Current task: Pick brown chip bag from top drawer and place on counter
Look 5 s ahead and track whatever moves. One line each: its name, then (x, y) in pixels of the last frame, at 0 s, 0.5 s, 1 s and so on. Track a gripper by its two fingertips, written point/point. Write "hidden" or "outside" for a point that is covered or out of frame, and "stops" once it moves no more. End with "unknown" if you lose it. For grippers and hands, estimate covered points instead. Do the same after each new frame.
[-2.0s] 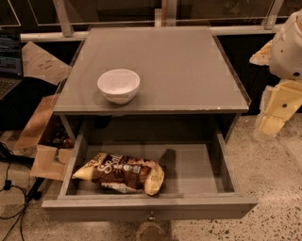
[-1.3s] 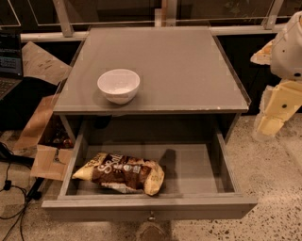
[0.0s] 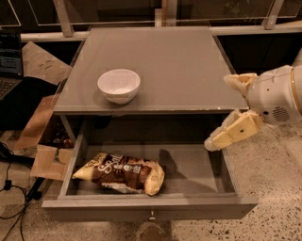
robot gripper: (207, 146)/(225, 79) (195, 146)/(214, 79) (191, 149)/(212, 84) (178, 163)/(202, 101) (159, 173)/(188, 117) (149, 178)/(177, 125) (138, 183)/(165, 132) (134, 185)/(162, 135) (131, 185)/(161, 137) (129, 186)/(160, 139) (128, 188)/(159, 141)

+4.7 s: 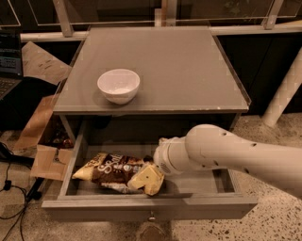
brown chip bag: (123, 173) (123, 173) (123, 173) (123, 173) (123, 173) (122, 173) (122, 173) (123, 173) (124, 176) (124, 170) (125, 163)
robot gripper: (129, 187)/(160, 140) (128, 189)/(159, 142) (126, 190)/(156, 144) (126, 193)/(155, 147) (129, 189)/(151, 153) (132, 181)/(147, 159) (135, 174)/(142, 165) (136, 173)/(141, 166) (137, 174)/(143, 167) (139, 167)/(145, 157) (141, 159)/(147, 147)

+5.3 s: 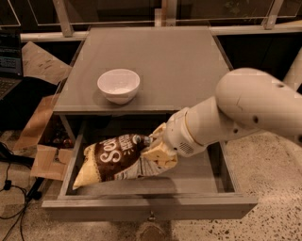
brown chip bag: (126, 159) (122, 143) (118, 127) (119, 113) (119, 100) (119, 75) (118, 50) (121, 43) (122, 39) (131, 37) (140, 36)
robot gripper: (143, 154)/(149, 140) (139, 137)/(147, 121) (136, 120)/(144, 103) (138, 106)/(146, 88) (139, 93)/(148, 74) (136, 68)/(145, 50) (133, 42)/(141, 26) (133, 35)/(141, 21) (134, 32)/(142, 19) (140, 30)/(147, 18) (147, 27)/(153, 18)

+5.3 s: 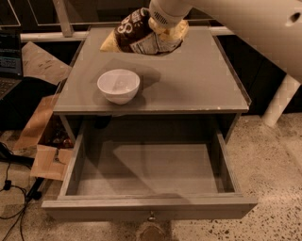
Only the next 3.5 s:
brown chip bag: (146, 34) (147, 36) (147, 39) (149, 41) (151, 44) (151, 45) (151, 50) (151, 57)
robot gripper: (151, 25)/(157, 17) (150, 27)/(156, 19) (150, 29)/(156, 21) (150, 31)/(156, 23) (151, 34)/(157, 26) (151, 35)/(157, 27) (148, 43)/(160, 30) (144, 54)/(164, 34)

